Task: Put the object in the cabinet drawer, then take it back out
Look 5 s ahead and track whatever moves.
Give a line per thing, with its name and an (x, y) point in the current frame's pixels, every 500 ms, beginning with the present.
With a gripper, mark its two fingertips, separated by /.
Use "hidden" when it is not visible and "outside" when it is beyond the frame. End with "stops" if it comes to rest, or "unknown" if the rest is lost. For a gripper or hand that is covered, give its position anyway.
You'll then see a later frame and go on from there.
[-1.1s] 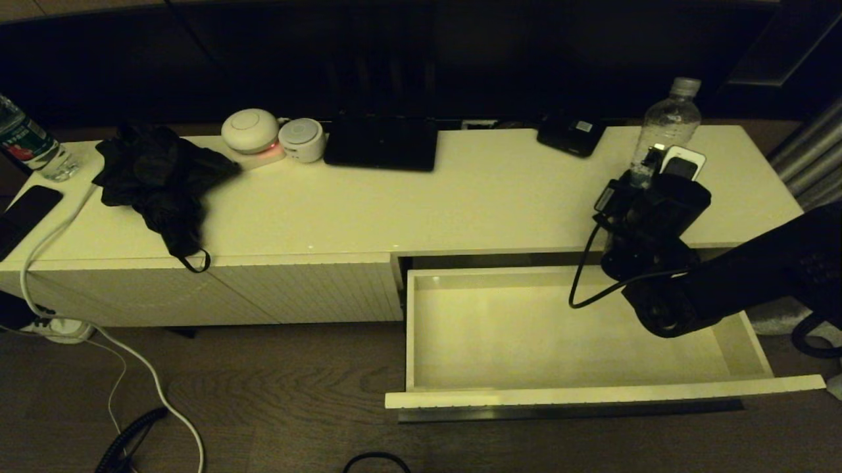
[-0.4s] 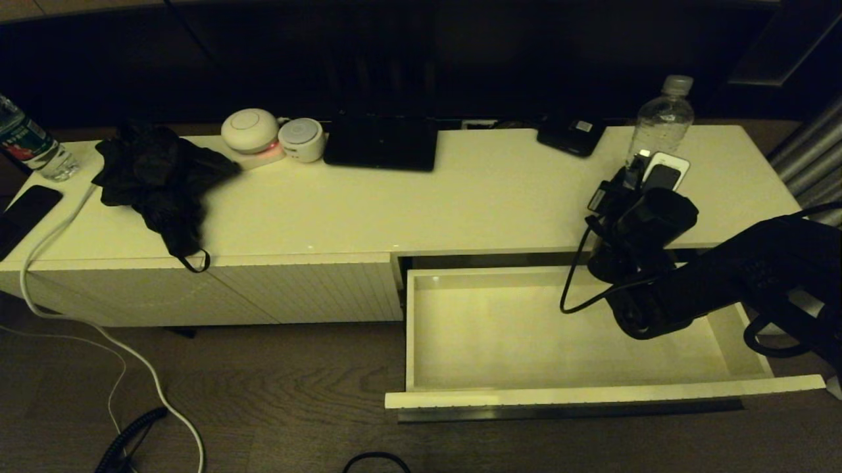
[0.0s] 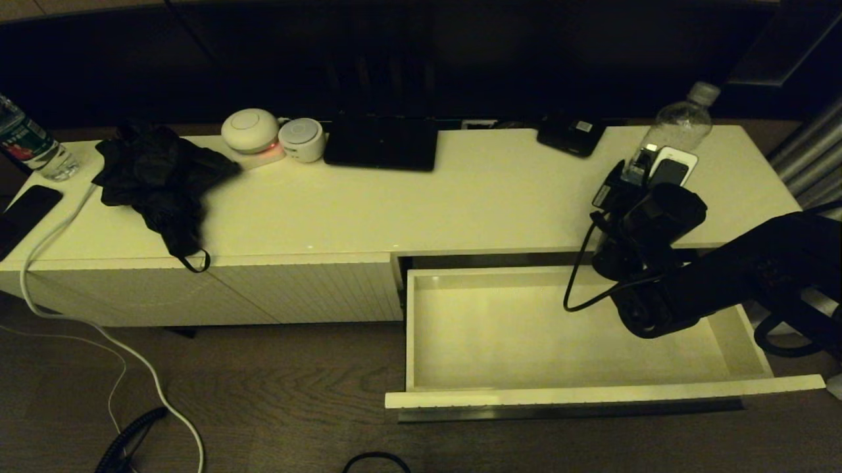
white cabinet drawer: (584, 339) (584, 339) (584, 339) (584, 339) (584, 339) (584, 339) (584, 339) (584, 339) (583, 332) (579, 308) (574, 286)
robot's right gripper: (618, 163)/(664, 181) (622, 148)/(681, 169) (631, 151)/(703, 168) (652, 177)/(743, 180) (691, 308)/(785, 277) (685, 430)/(711, 399) (671, 470)/(672, 468) outside/(645, 472) (621, 428)/(622, 426) (611, 379)/(612, 378) (591, 338)/(592, 337)

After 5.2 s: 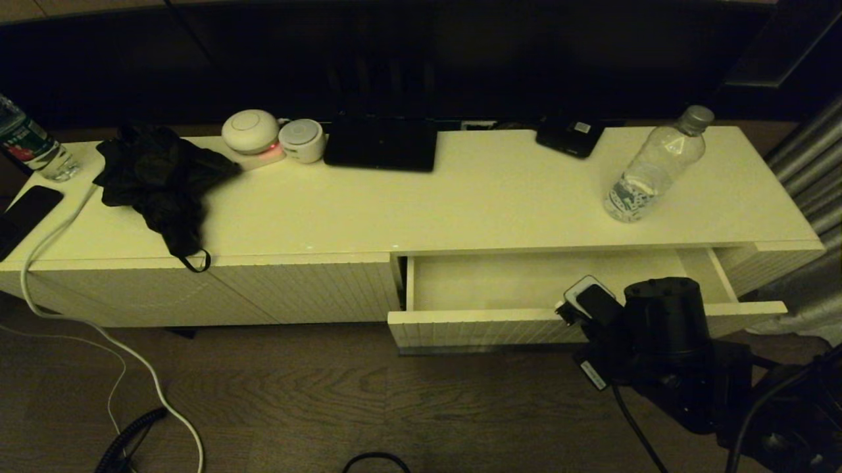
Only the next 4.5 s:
white cabinet drawer: (572, 277) (566, 252) (563, 238) stops
robot's right gripper: (587, 325)/(588, 324) (580, 292)/(581, 291) (575, 270)/(576, 269) (581, 276)/(582, 276) (634, 288)/(635, 288) (840, 320)/outside outside outside outside outside

